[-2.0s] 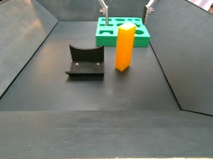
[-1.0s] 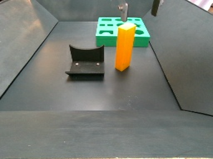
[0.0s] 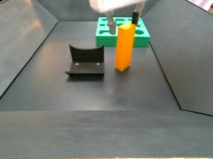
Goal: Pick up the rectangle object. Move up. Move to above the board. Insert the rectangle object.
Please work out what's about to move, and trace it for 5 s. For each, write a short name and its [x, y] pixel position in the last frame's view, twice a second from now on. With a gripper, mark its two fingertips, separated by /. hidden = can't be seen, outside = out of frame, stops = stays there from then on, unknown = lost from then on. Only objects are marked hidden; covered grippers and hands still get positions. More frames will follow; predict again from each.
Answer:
orange rectangular block: [125, 47] [125, 47] [124, 45] [124, 45] [125, 37] [127, 25] [129, 13] [122, 5] [119, 2] [118, 1] [115, 4]
gripper: [114, 34]/[133, 26] [120, 34]/[128, 31] [119, 32]/[128, 29] [118, 32]/[127, 28] [119, 24]/[127, 21] [122, 9]/[131, 6] outside outside outside outside outside

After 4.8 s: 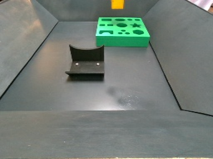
orange rectangular block: [117, 3] [113, 4] [107, 6] [105, 6] [105, 6] [105, 7] [106, 7] stops

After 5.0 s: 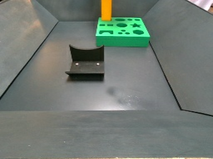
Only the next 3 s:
gripper: outside outside outside outside outside outside [103, 2]/[110, 2]

